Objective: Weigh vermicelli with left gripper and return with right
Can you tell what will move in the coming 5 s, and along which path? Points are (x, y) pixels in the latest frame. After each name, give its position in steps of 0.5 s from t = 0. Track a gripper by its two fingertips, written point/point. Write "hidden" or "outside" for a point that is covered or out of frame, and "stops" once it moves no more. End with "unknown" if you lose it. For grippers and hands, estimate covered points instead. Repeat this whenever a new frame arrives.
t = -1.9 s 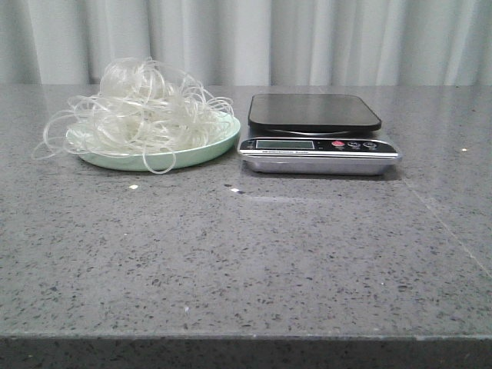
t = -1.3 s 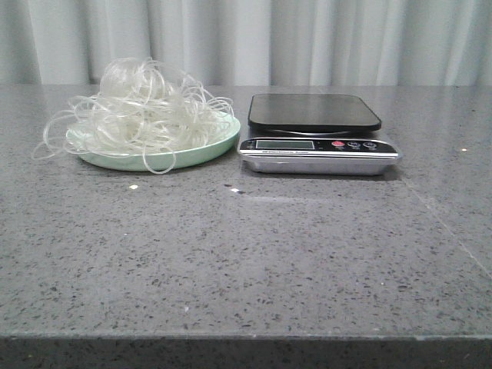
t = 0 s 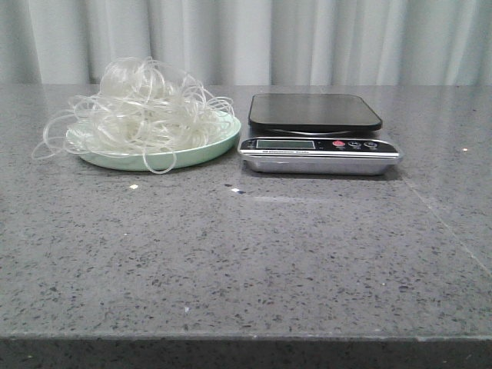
white vermicelli bundle: (146, 114) (146, 114) (146, 115) (146, 117) (201, 106) (256, 94) (311, 83) stops
left gripper: outside outside outside (113, 107)/(170, 110) (169, 94)/(224, 95) (226, 82)/(277, 81) (281, 68)/(330, 65) outside outside outside outside

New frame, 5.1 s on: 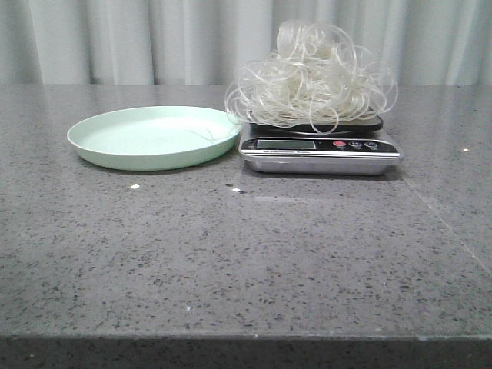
white vermicelli bundle: (311, 79) (311, 79) (311, 79) (311, 79) (311, 80) (311, 82) (311, 83) (313, 84) (226, 49) (173, 98) (162, 112)
right gripper: outside outside outside outside outside outside (268, 71)/(317, 63) (287, 66)/(314, 61) outside (131, 91)/(163, 85) outside

